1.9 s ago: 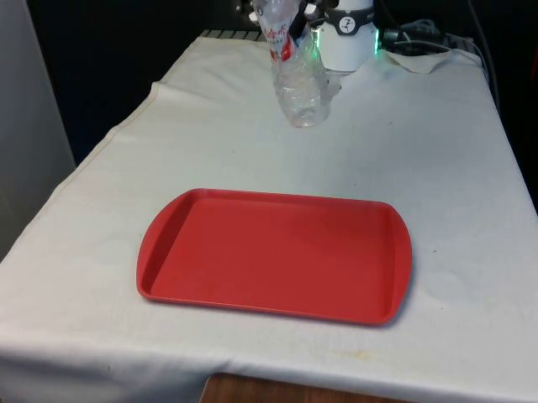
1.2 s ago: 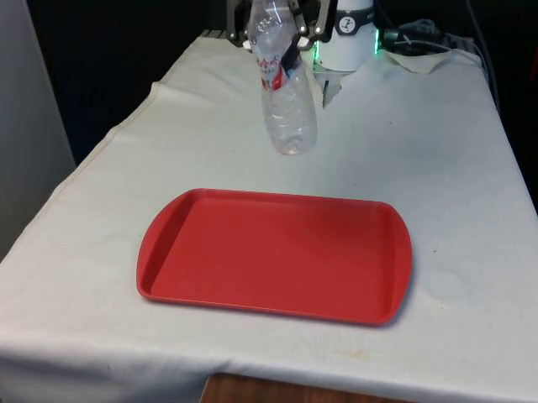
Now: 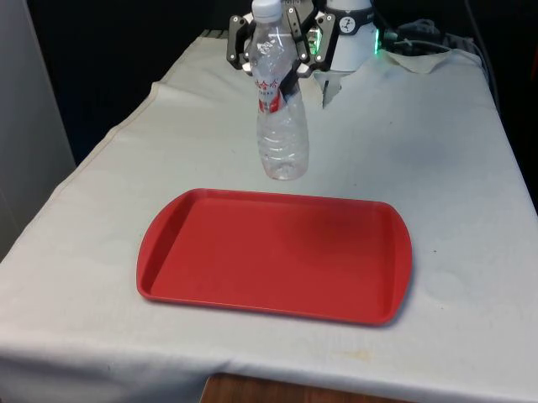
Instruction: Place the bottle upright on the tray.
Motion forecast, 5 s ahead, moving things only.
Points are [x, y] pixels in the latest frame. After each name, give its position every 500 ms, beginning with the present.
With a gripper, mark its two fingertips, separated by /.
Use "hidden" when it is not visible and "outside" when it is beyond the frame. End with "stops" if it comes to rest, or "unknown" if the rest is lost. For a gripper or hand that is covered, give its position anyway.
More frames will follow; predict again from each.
clear plastic bottle: [277, 99] [279, 106] [278, 113] [279, 124] [280, 138] [279, 151] [277, 164] [272, 177] [268, 190] [266, 198] [266, 200]
robot gripper: [264, 92]/[284, 93] [265, 102]/[287, 104] [265, 110]/[287, 112] [266, 120]/[288, 122] [268, 134]/[290, 137] [267, 146]/[289, 150] [264, 159]/[285, 162] [259, 172]/[280, 175] [254, 184]/[276, 188] [251, 192]/[272, 196] [251, 194]/[272, 197]

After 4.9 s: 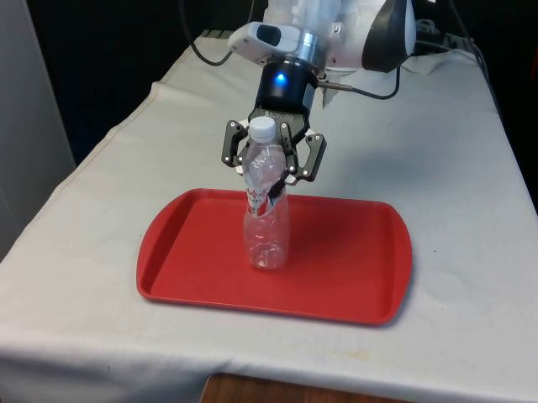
robot gripper: [251, 193]/[272, 196] [251, 196]/[272, 199] [238, 191]/[288, 201] [231, 189]/[298, 202] [233, 178]/[298, 191] [233, 163]/[299, 174] [232, 148]/[300, 158] [234, 133]/[303, 141] [239, 118]/[310, 123] [244, 103]/[316, 105] [249, 89]/[322, 89]

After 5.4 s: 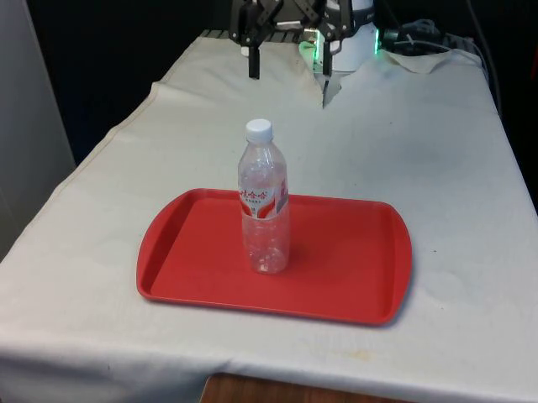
robot gripper: [254, 78]/[327, 76] [261, 60]/[335, 54] [264, 44]/[338, 37] [262, 34]/[336, 27] [259, 27]/[333, 19] [257, 20]/[332, 12] [261, 12]/[336, 5] outside outside outside outside

